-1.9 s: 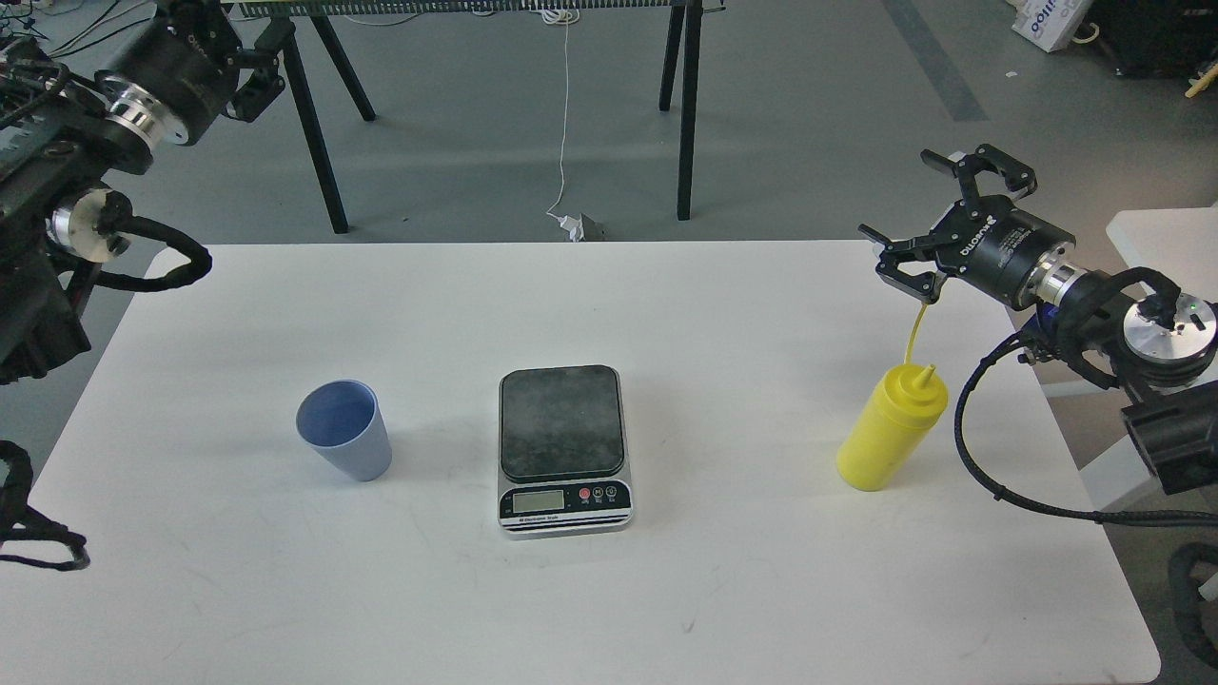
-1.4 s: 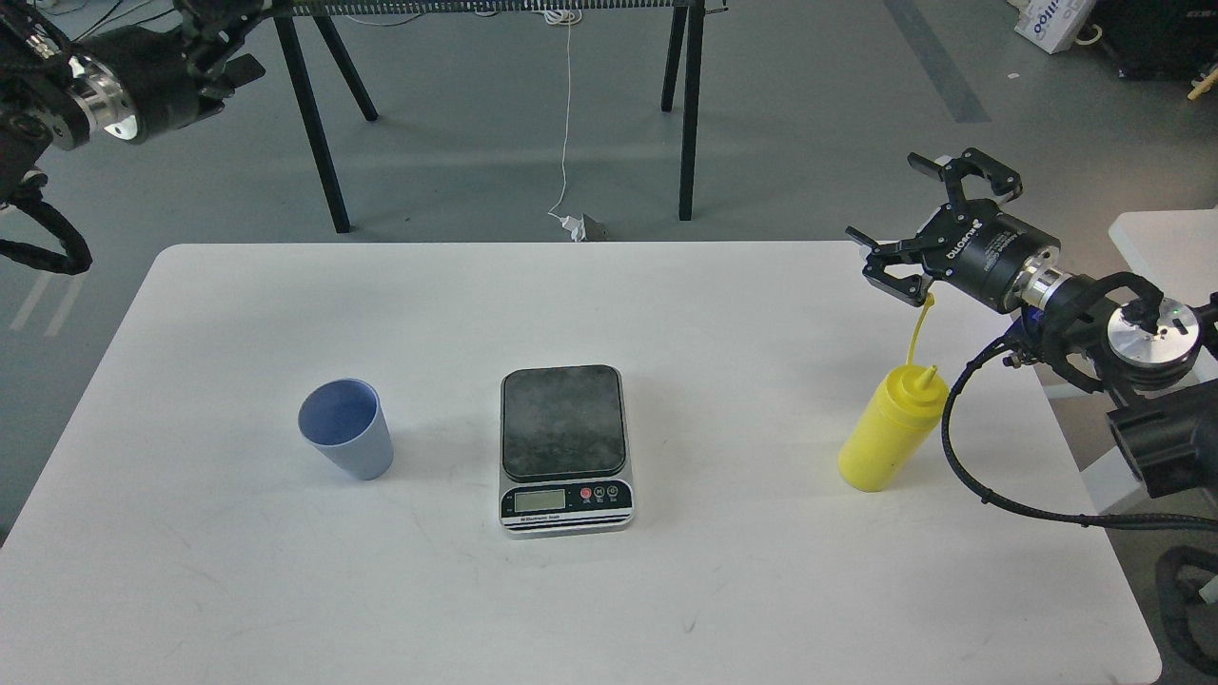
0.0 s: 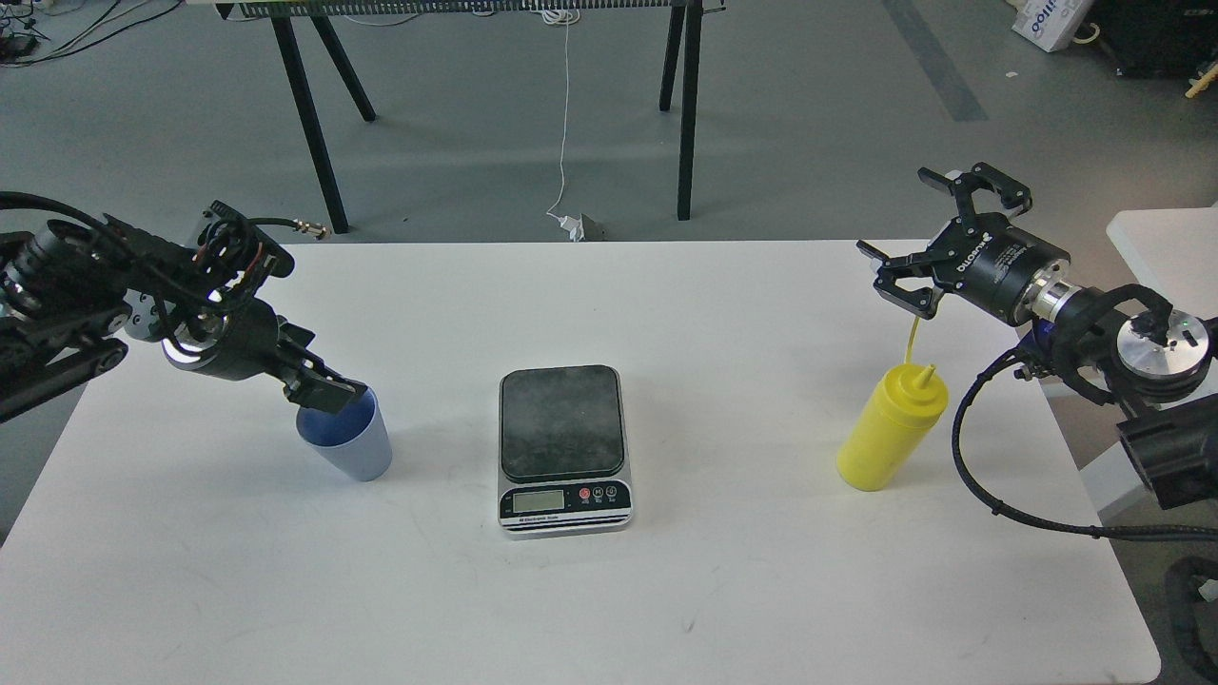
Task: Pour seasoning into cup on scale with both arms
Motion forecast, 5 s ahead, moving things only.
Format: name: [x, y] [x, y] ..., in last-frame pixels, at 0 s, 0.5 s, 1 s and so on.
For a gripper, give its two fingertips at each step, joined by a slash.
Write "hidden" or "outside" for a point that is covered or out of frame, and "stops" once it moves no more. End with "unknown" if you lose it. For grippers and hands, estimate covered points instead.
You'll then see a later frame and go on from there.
blue ribbed cup: [346, 430] [346, 430] [346, 430] [365, 427] [494, 391] [574, 392] stops
robot's left gripper: [360, 392]/[313, 343] [352, 409]/[304, 363] [339, 413]/[325, 400] [336, 407]/[334, 405] [428, 282]/[426, 281] [556, 375]/[553, 373] [543, 380]/[534, 373] [558, 375]/[513, 343] [519, 173]/[469, 184] [472, 110]/[434, 146] [462, 130]/[425, 168]
robot's right gripper: [921, 171]/[863, 235] [927, 175]/[869, 240] [926, 181]/[869, 245] [928, 187]/[871, 251] [924, 190]/[868, 253] [926, 197]/[870, 260] [925, 197]/[869, 260] [926, 197]/[870, 259] [931, 32]/[865, 113] [1151, 213]/[1067, 242] [1055, 468]/[989, 495]

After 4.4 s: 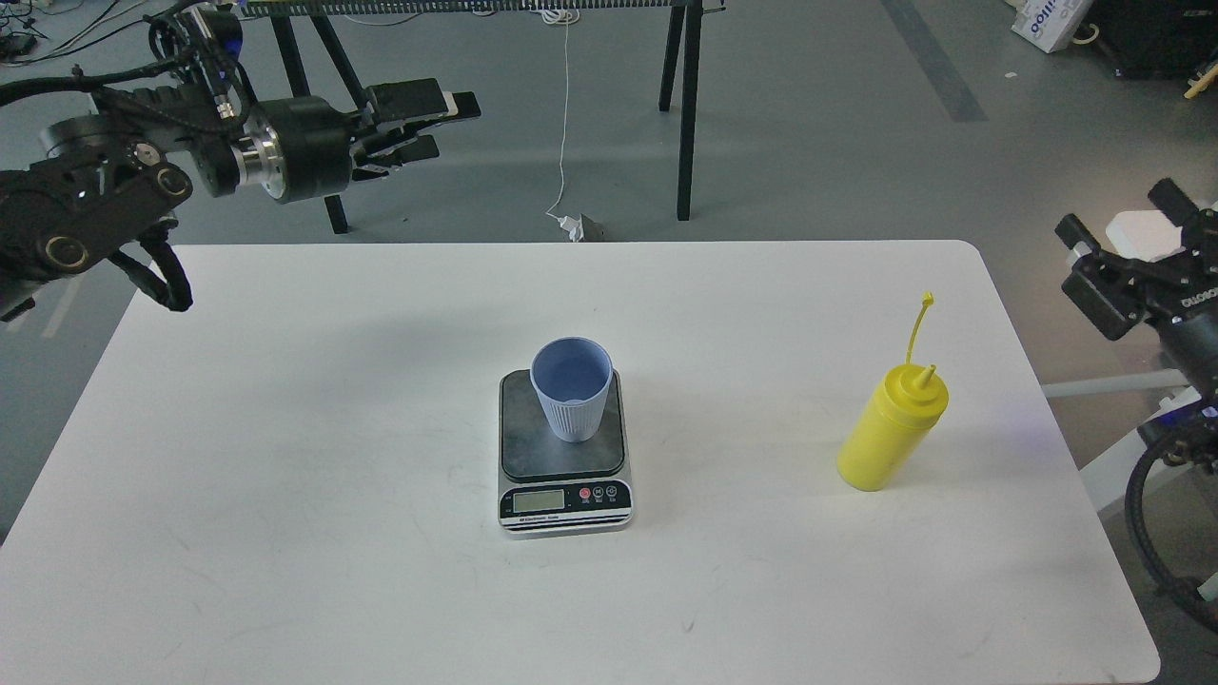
yellow squeeze bottle: [893, 424] [893, 424] [893, 424] [893, 424] [893, 424] [881, 424] [869, 254] [743, 163] [647, 167] [619, 202] [591, 233]
robot's left gripper: [473, 102]/[435, 138] [462, 132]/[425, 169] [452, 145]/[417, 184] [446, 159]/[411, 198] [444, 169]/[410, 207] [442, 181]/[408, 220] [440, 177]/[408, 217] [437, 166]/[407, 208] [412, 153]/[383, 197] [316, 122]/[296, 179] [285, 143]/[272, 204]
robot's right gripper: [1165, 162]/[1076, 193] [1064, 453]/[997, 480] [980, 460]/[918, 488] [930, 453]/[871, 483] [912, 437]/[854, 466] [861, 443]/[853, 448] [861, 296]/[856, 300] [745, 87]/[744, 94] [671, 123]/[673, 129] [644, 147]/[647, 152] [602, 174]/[606, 178]

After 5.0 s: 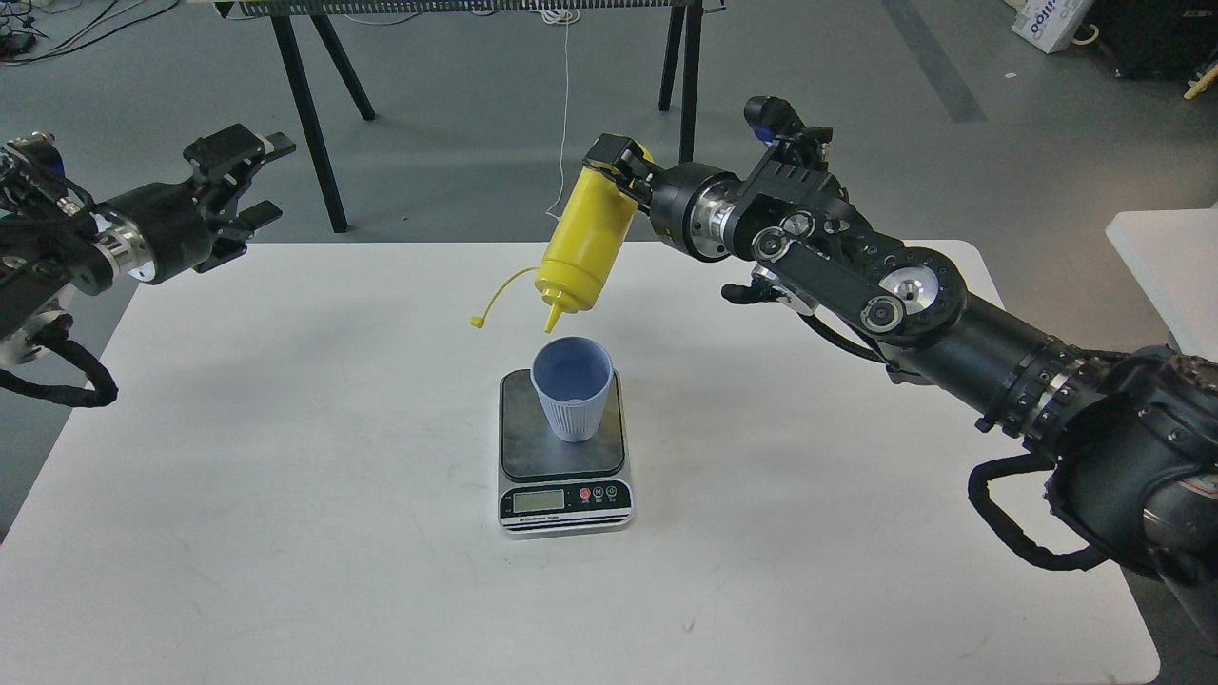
yellow squeeze bottle: [590, 234] [599, 232] [599, 189] [825, 67] [939, 310] [904, 363] [866, 392] [855, 398] stops
robot's left gripper: [285, 143]/[272, 204] [286, 142]/[274, 203] [285, 155]/[272, 215] [292, 147]/[280, 208] [304, 154]/[290, 214] [305, 158]/[292, 217] [305, 158]/[292, 217] [307, 161]/[293, 220] [317, 165]/[303, 224] [316, 158]/[304, 218] [311, 152]/[307, 215]
robot's right gripper: [602, 174]/[606, 179] [606, 179]/[610, 182] [622, 113]/[625, 119] [839, 107]/[834, 113] [919, 330]/[912, 333] [879, 381]/[873, 383] [866, 404]/[826, 420] [868, 406]/[812, 434] [923, 425]/[864, 455] [1057, 342]/[986, 389] [1025, 203]/[958, 262]

